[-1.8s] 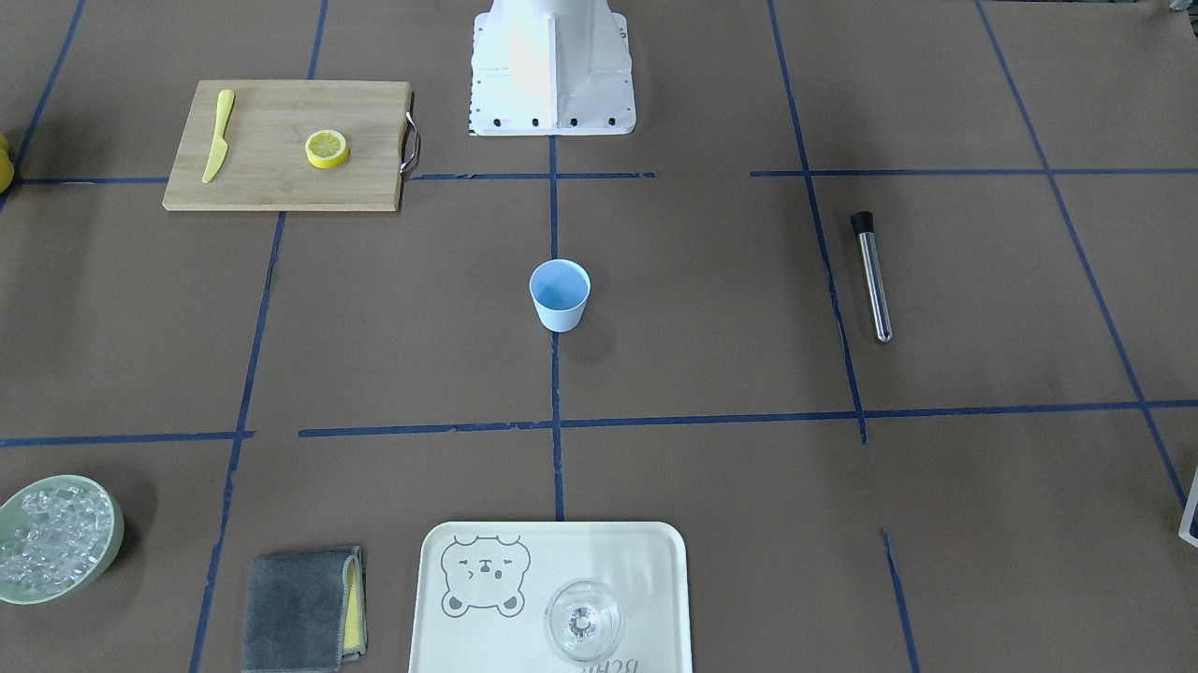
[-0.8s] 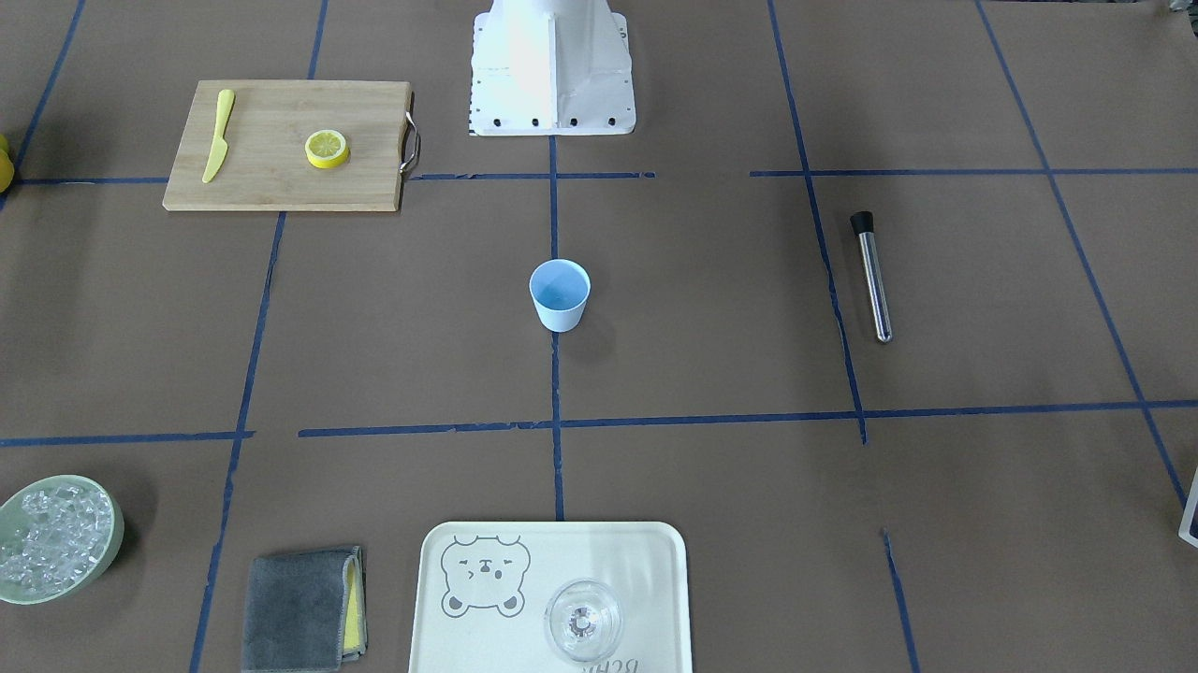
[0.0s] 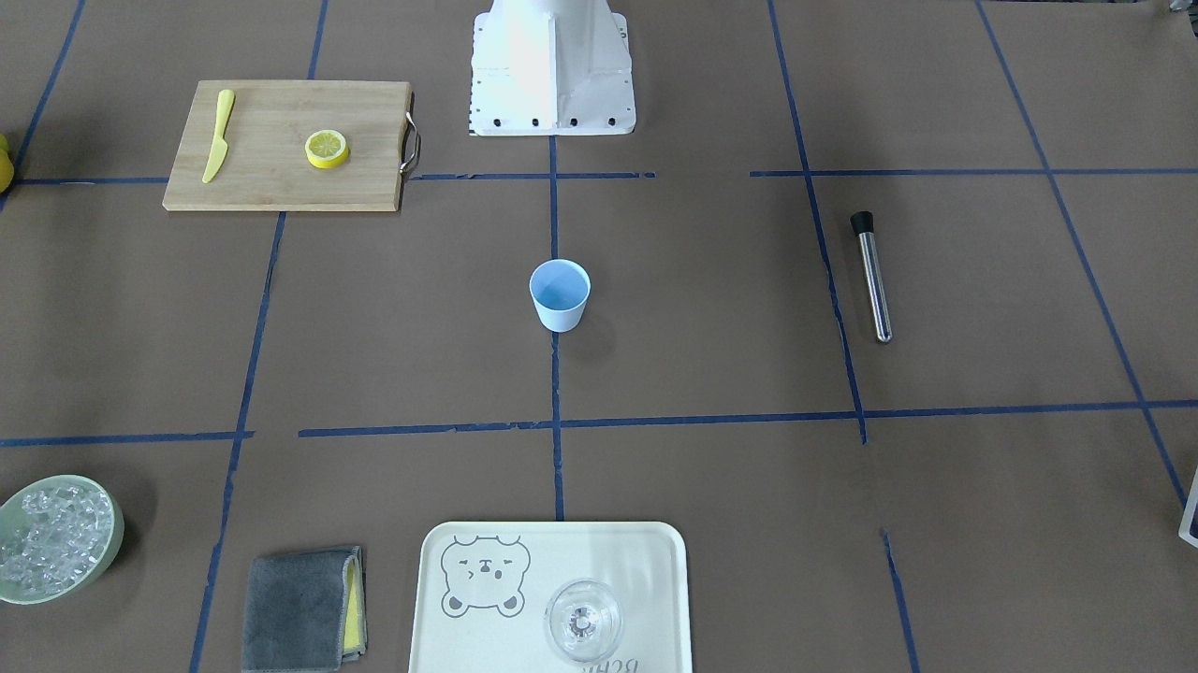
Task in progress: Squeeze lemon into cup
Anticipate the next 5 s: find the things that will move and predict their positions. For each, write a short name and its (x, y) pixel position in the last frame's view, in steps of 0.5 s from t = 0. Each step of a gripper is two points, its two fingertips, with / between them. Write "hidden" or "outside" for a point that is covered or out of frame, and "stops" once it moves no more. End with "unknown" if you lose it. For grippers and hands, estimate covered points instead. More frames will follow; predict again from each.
robot's right gripper: outside (99, 202)/(19, 235) (283, 176)/(214, 193) (356, 155)/(294, 166) (349, 151)/(288, 158) (353, 149)/(294, 155) (353, 150)/(296, 156) (350, 152)/(301, 157) (352, 154)/(306, 159) (352, 156)/(312, 160) (359, 146)/(319, 151)

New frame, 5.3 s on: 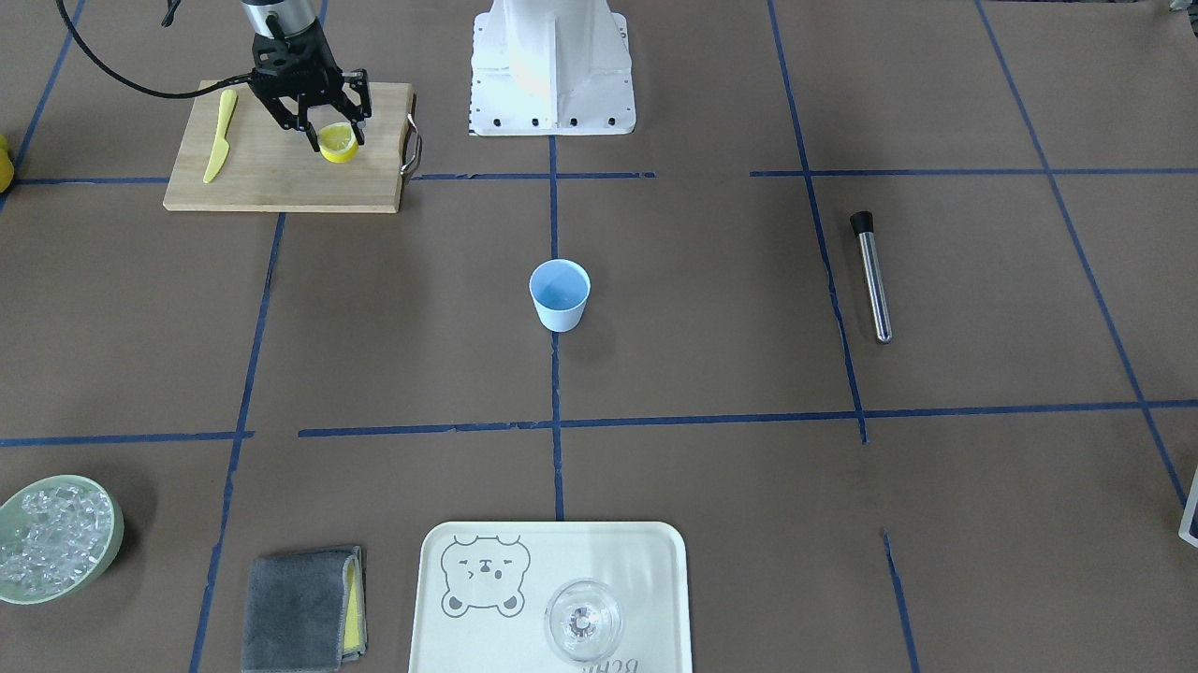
yellow lemon slice: (337, 140) (398, 156) (457, 174) (493, 209) (529, 245) (562, 278) (561, 288) stops
robot's left gripper: outside outside outside outside outside outside outside outside outside outside outside/(1117, 264)
robot's right gripper: (366, 144)/(331, 149) (412, 152)/(381, 155) (478, 177)/(447, 177) (550, 256)/(518, 255) (576, 291)/(545, 290) (578, 280)/(547, 279) (594, 274)/(532, 272) (568, 285)/(494, 288) (376, 327)/(291, 349) (99, 348)/(1, 369) outside

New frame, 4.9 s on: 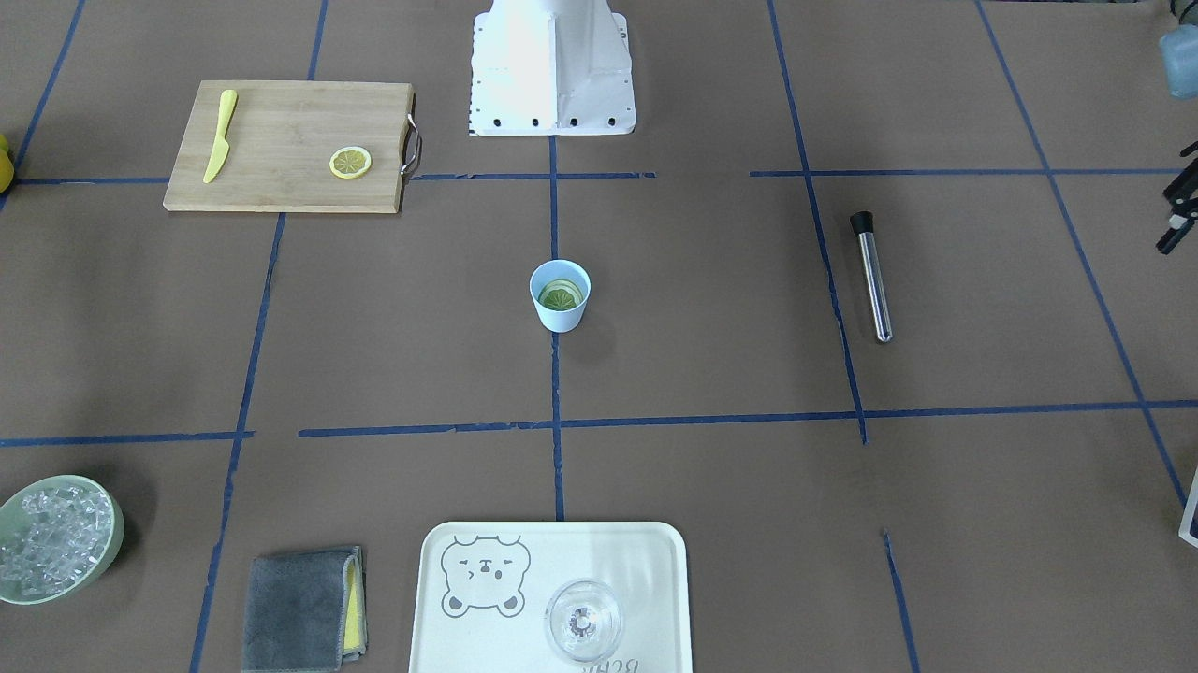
steel muddler with black tip: (872, 275) (872, 275) (872, 275) (872, 275) (872, 275) (873, 275) (875, 275) (861, 284) (830, 304) (798, 323) (753, 308)
robot's left gripper: outside/(1163, 255) (1078, 308)/(1010, 279) (991, 312)/(941, 301) (924, 319)/(886, 315) (904, 329)/(865, 326) (902, 331)/(866, 328) (892, 331)/(874, 330) (884, 332)/(866, 330) (866, 358)/(845, 353) (792, 381)/(769, 370) (742, 357)/(718, 341)

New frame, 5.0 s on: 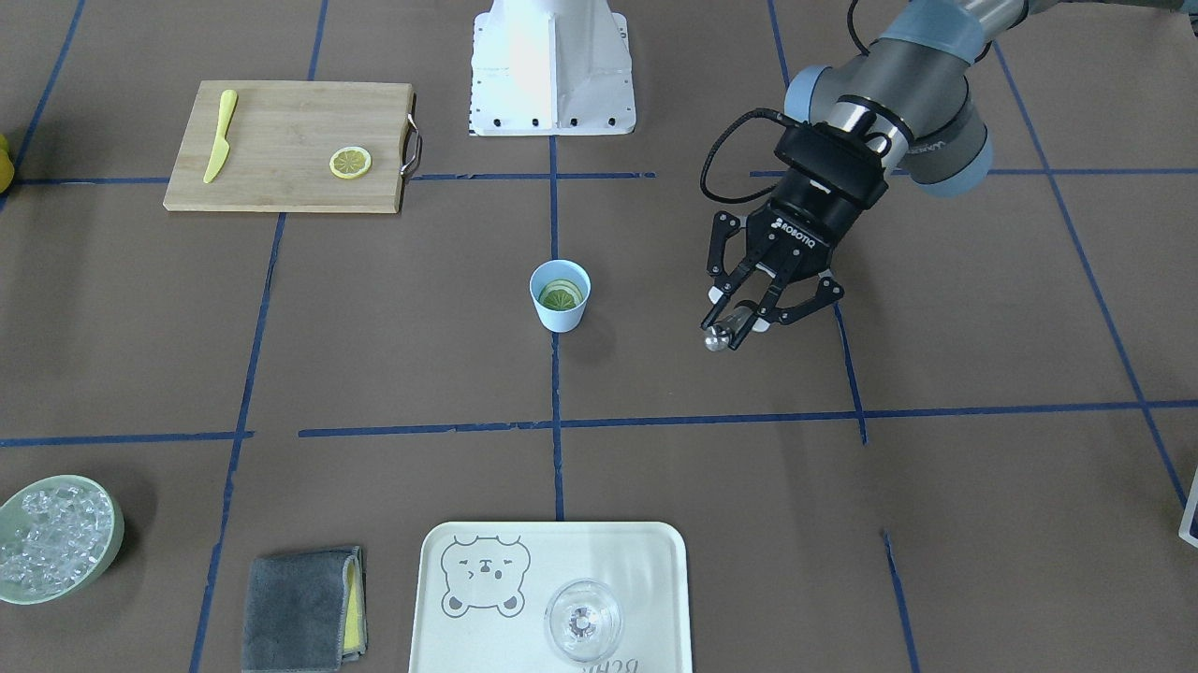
steel muddler with black tip: (751, 307) (672, 280) (594, 253) (550, 247) (544, 255) (549, 267) (559, 281) (569, 294) (589, 308) (645, 312) (747, 295)
robot's left gripper: (738, 354)/(714, 338) (643, 308)/(624, 289) (581, 240)/(567, 220) (531, 222)/(519, 202) (528, 237)/(516, 217) (535, 252)/(524, 234) (523, 239)/(511, 220) (538, 258)/(523, 237) (574, 330)/(554, 313) (639, 369)/(618, 357) (753, 342)/(730, 334)

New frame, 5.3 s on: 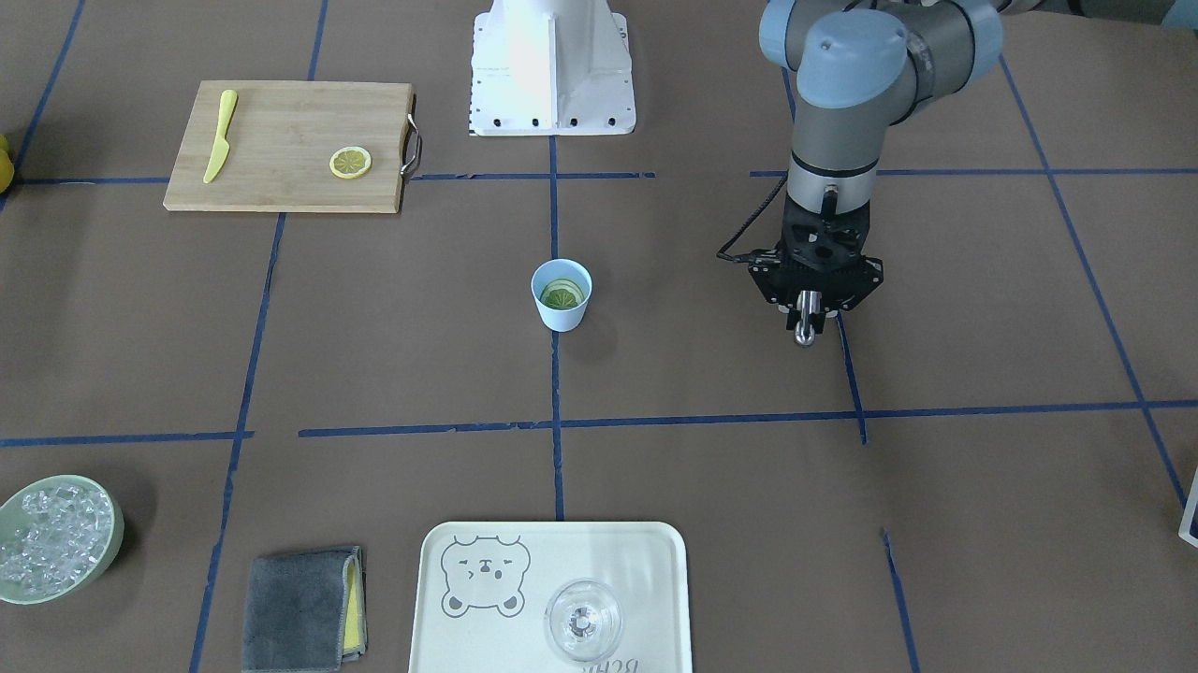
steel muddler with black tip: (809, 284) (847, 283) (875, 290) (886, 297) stops
robot's left gripper: (815, 332)/(791, 329) (872, 333)/(850, 332) (895, 341)/(874, 342) (902, 353)/(881, 354) (907, 358)/(883, 360) (1028, 371)/(948, 362) outside/(1182, 321) outside outside outside outside

